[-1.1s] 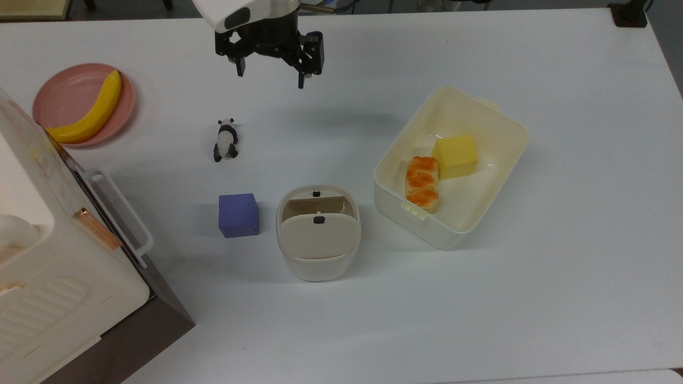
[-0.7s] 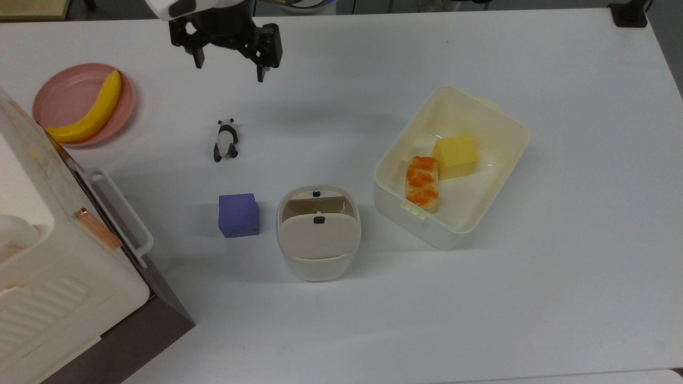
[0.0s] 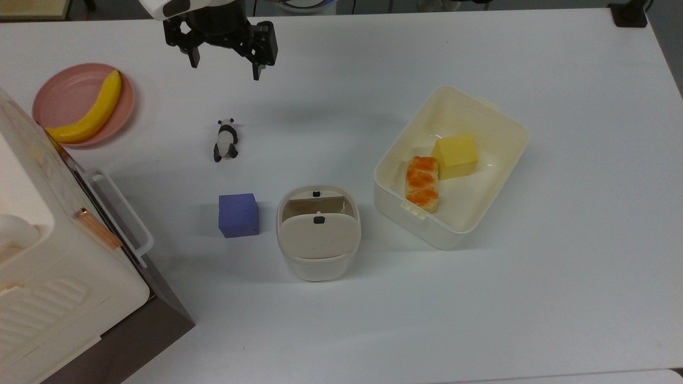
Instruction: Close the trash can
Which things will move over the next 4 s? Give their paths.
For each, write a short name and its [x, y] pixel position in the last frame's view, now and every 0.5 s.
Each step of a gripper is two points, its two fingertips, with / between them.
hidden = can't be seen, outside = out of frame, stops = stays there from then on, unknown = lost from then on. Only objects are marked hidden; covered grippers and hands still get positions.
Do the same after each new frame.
gripper: [200, 66]/[256, 77] [218, 86]/[253, 92] [253, 139]/[254, 139] [295, 214]/[296, 214] [317, 250]/[317, 250] [315, 215]/[316, 215] [315, 216]/[316, 216] [273, 144]/[296, 145] [223, 53]/[280, 59]

